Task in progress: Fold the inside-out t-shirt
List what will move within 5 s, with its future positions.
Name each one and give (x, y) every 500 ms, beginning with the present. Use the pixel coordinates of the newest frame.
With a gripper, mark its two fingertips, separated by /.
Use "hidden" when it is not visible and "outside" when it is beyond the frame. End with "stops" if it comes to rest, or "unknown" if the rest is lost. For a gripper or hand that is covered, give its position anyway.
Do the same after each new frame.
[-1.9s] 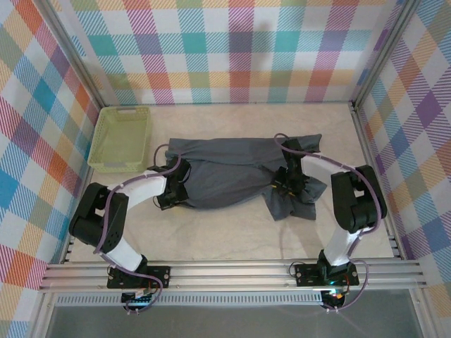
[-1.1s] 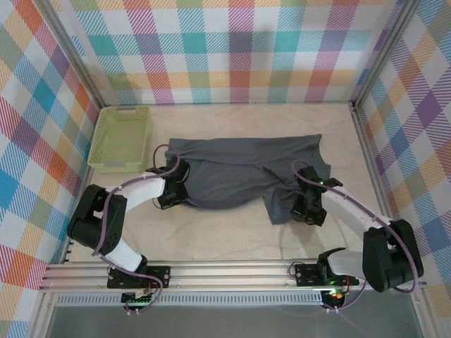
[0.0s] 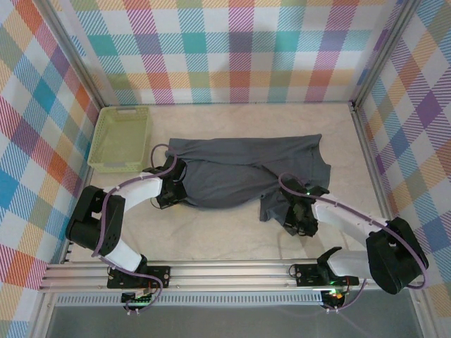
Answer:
robot's left gripper: (175, 200)/(176, 200) (175, 200)/(176, 200) (173, 200)/(173, 200) (170, 217)/(170, 217) (174, 191)/(174, 190) (177, 162)/(177, 162) (177, 161)/(177, 161) (176, 164)/(178, 163) (172, 166)/(183, 160) (170, 175)/(183, 170) (172, 178)/(184, 173)
robot's right gripper: (291, 226)/(304, 231) (288, 229)/(289, 229) (317, 219)/(318, 220) (349, 216)/(349, 216) (339, 197)/(339, 197) (331, 176)/(331, 176) (328, 159)/(328, 159) (325, 146)/(325, 147) (322, 154)/(322, 154) (320, 178)/(320, 179) (328, 162)/(329, 163)

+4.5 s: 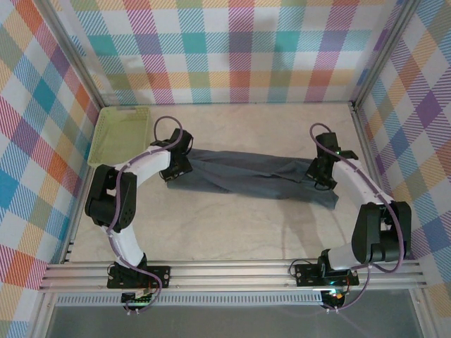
robot's left gripper: (171, 175)/(183, 169) (172, 178)/(184, 173) (174, 178)/(187, 174) (174, 180)/(186, 175) stops
robot's right gripper: (320, 178)/(320, 178) (328, 163)/(329, 163) (314, 157)/(328, 163) (288, 178)/(301, 181) (292, 174)/(298, 176) (291, 173)/(302, 175) (295, 175)/(298, 175) (296, 170)/(296, 170) (282, 184)/(284, 184) (297, 170)/(309, 173) (302, 167)/(315, 171)

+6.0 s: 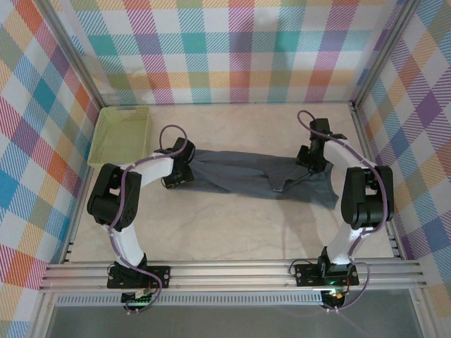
robot's left gripper: (173, 183)/(186, 178) (173, 183)/(186, 178) (173, 183)/(186, 178) (173, 183)/(186, 178) (173, 183)/(186, 179) (173, 182)/(186, 178) (234, 171)/(250, 169) (266, 182)/(278, 180) (274, 174)/(276, 173) (271, 164)/(272, 164) (251, 170)/(267, 169)
robot's right gripper: (300, 163)/(309, 166) (310, 164)/(316, 167) (309, 168)/(313, 169) (316, 165)/(317, 165) (327, 191)/(327, 191) (324, 167)/(338, 175) (316, 167)/(328, 174) (315, 169)/(326, 176) (316, 171)/(321, 174) (322, 171)/(324, 173) (322, 162)/(335, 170)

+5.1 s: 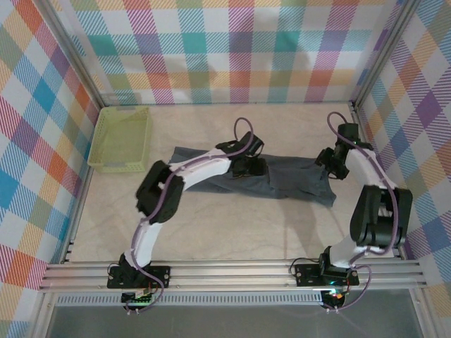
dark grey t-shirt: (254, 175) (254, 174) (254, 173) (254, 173) (253, 171) (261, 171) (263, 169) (255, 168) (244, 170) (236, 173) (229, 176)
robot's left gripper: (244, 171)/(260, 169) (186, 180)/(203, 174) (175, 181)/(194, 172) (174, 171)/(193, 163) (169, 175)/(188, 167) (169, 181)/(188, 174) (183, 184)/(203, 178) (192, 176)/(201, 174) (203, 187)/(207, 185) (202, 193)/(205, 192) (193, 194)/(196, 193)
robot's right gripper: (321, 163)/(334, 172) (301, 174)/(310, 179) (306, 163)/(321, 173) (312, 170)/(333, 180) (311, 169)/(323, 175) (324, 170)/(326, 171) (329, 151)/(331, 151) (288, 135)/(290, 135) (241, 146)/(243, 146) (223, 155)/(225, 154) (208, 164)/(215, 162)

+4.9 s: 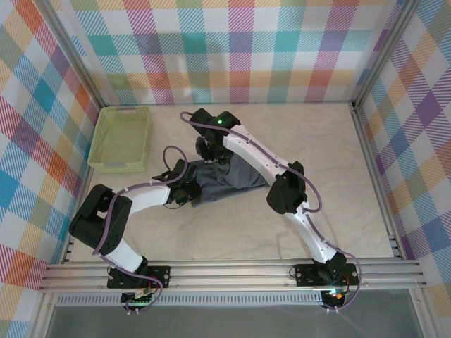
dark grey t-shirt: (230, 175) (226, 177) (226, 177) (230, 180) (234, 184) (237, 186) (242, 189) (247, 195) stops
robot's left gripper: (194, 194)/(197, 193) (172, 194)/(178, 191) (192, 169)/(210, 164) (198, 183)/(204, 181) (182, 201)/(187, 199) (186, 180)/(196, 177) (195, 195)/(204, 192) (218, 164)/(229, 162) (208, 162)/(222, 159) (217, 165)/(225, 164) (228, 161)/(229, 161)
robot's right gripper: (213, 162)/(216, 161) (207, 158)/(222, 154) (244, 159)/(259, 158) (243, 160)/(257, 159) (252, 166)/(264, 166) (258, 179)/(273, 182) (261, 173)/(275, 176) (262, 208)/(276, 212) (265, 152)/(277, 156) (258, 156)/(268, 158) (263, 156)/(264, 156)

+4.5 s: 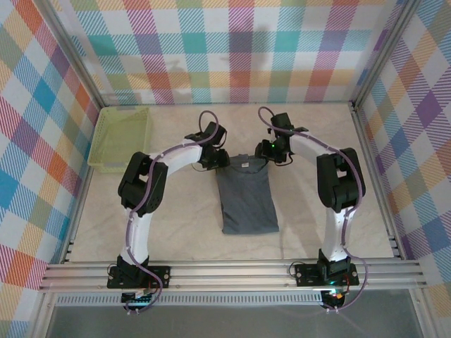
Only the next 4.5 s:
dark grey t-shirt: (247, 195) (248, 195) (247, 192) (247, 190) (247, 190) (247, 190) (246, 179) (246, 131) (249, 150) (250, 179)
robot's left gripper: (217, 165)/(225, 164) (228, 161)/(228, 161) (218, 155)/(218, 155) (206, 160)/(218, 153) (213, 165)/(227, 159) (227, 161)/(234, 158) (226, 158)/(226, 158) (227, 93)/(228, 92) (231, 159)/(231, 159) (228, 172)/(229, 171)
robot's right gripper: (258, 156)/(268, 159) (264, 156)/(264, 156) (266, 143)/(266, 143) (258, 142)/(269, 143) (257, 154)/(273, 157) (252, 158)/(260, 160) (256, 154)/(257, 155) (264, 91)/(265, 91) (262, 149)/(263, 149) (266, 165)/(267, 166)

